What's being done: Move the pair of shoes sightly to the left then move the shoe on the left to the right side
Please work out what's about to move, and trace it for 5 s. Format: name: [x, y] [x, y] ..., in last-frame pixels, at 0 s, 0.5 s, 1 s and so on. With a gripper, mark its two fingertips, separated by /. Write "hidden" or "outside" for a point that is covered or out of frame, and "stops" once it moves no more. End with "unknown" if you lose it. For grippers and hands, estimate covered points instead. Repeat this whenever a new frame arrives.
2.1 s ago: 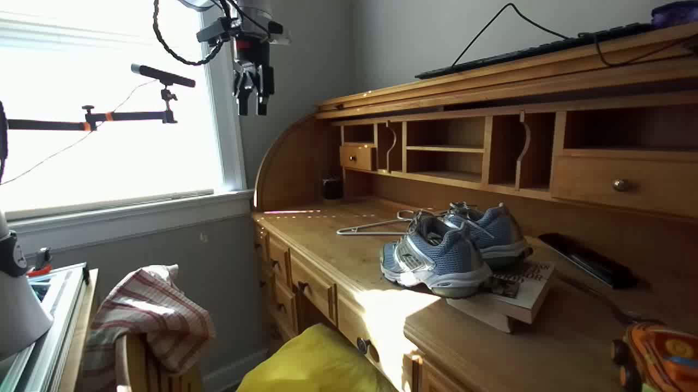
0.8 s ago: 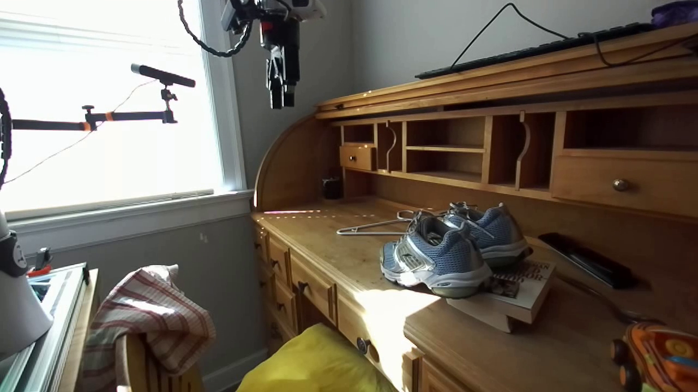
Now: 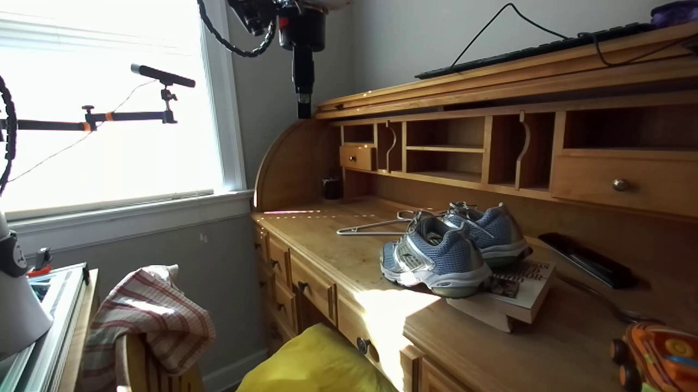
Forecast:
blue and silver running shoe: [434, 258] [434, 258] [434, 258] [434, 258] [434, 258] [434, 258] [434, 258] [433, 257] [422, 248] [384, 231] [370, 223]
gripper: [306, 119]/[305, 119] [331, 126]/[333, 124] [335, 130]/[337, 127] [353, 143]/[360, 138] [398, 191]/[408, 178] [424, 236]/[439, 217] [429, 256]/[446, 235] [434, 277]/[445, 261] [434, 262]/[435, 259] [412, 239]/[411, 237] [398, 222]/[396, 221]

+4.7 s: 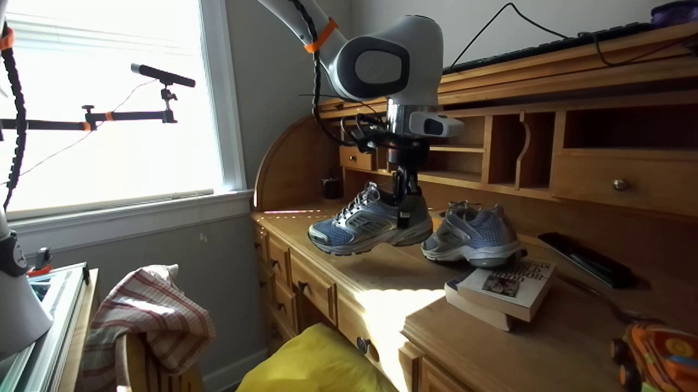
gripper: [403, 228]/[402, 226] [400, 222]/[398, 221] [406, 227]/[404, 226] [405, 222]/[403, 221] [397, 222]/[394, 222] [407, 221]/[394, 217] [421, 202]/[404, 197] [422, 199]/[418, 193] [438, 209]/[448, 196] [447, 221]/[466, 205] [454, 234]/[473, 217]

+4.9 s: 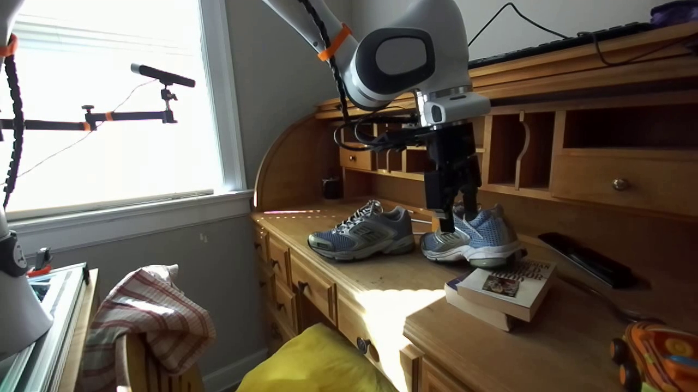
blue and silver running shoe: [362, 233] [362, 233] [362, 233] [353, 234] [347, 234] stops
blue and silver running shoe: [472, 237] [471, 239] [469, 240] [464, 240] [464, 226] [448, 215] [420, 221] [401, 233] [386, 245] stops
gripper: [450, 232]/[471, 215] [457, 237]/[476, 219] [464, 249]/[473, 237] [475, 245]/[476, 242] [488, 233]/[489, 231] [481, 210]/[480, 208] [441, 217]/[439, 215] [429, 229]/[426, 227] [434, 237]/[430, 236] [437, 242]/[433, 241] [430, 238]/[426, 237]

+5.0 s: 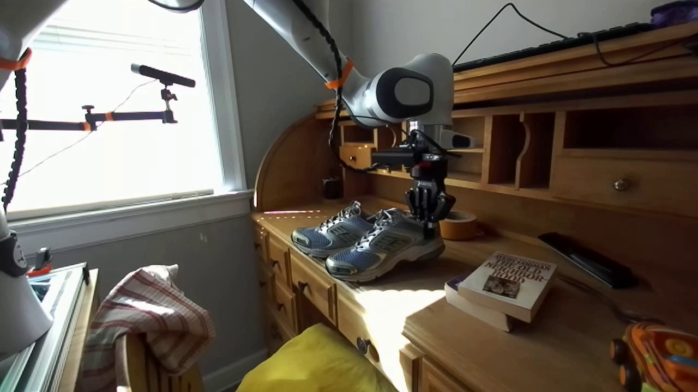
white paperback book with red title: [507, 285] [507, 285] [507, 285] [507, 285] [507, 285] [507, 285] [524, 287] [546, 289] stops
paperback book with blue cover: [493, 298] [493, 298] [493, 298] [493, 298] [493, 298] [493, 298] [508, 301] [529, 304] [536, 305] stops
gripper: [430, 238]/[426, 237] [438, 224]/[422, 218] [444, 218]/[435, 211] [447, 232]/[447, 232] [447, 252]/[447, 252] [445, 272]/[445, 272] [460, 282]/[461, 282] [496, 286]/[496, 285] [480, 246]/[487, 239] [418, 201]/[425, 187] [387, 191]/[393, 178]

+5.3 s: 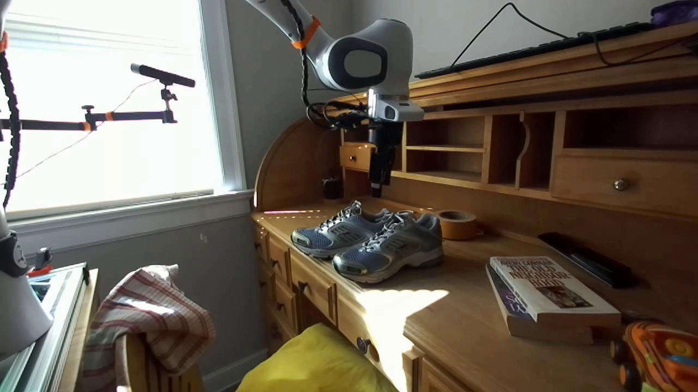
blue and silver running shoe: [345, 234] [345, 234] [345, 234] [344, 234] [344, 234] [344, 234] [345, 230] [346, 215] [343, 188] [346, 176] [366, 186]
gripper: [378, 197]/[386, 185] [374, 212]/[380, 201] [381, 219]/[386, 205] [378, 217]/[382, 203] [371, 226]/[376, 213] [371, 233]/[373, 227] [373, 225]/[373, 223] [374, 211]/[374, 210] [368, 180]/[367, 179] [371, 167]/[370, 166] [393, 173]/[391, 172]

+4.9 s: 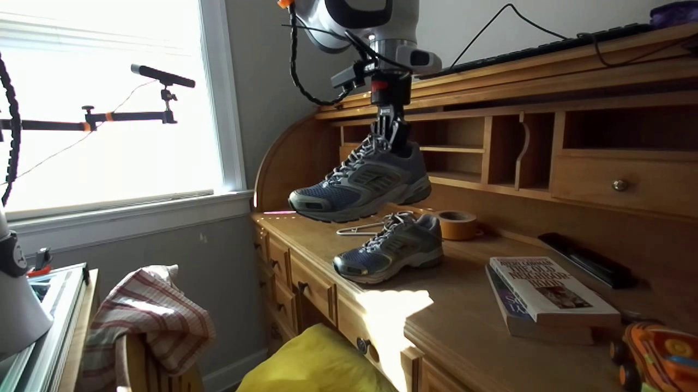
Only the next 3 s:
blue and silver running shoe: [362, 183] [392, 204] [411, 226] [421, 245] [427, 257] stops
gripper: [389, 172]/[387, 171] [418, 182]/[415, 181] [432, 204]/[428, 203] [441, 219]/[438, 218] [446, 231]/[443, 229] [454, 218]/[437, 209] [433, 198]/[418, 184]

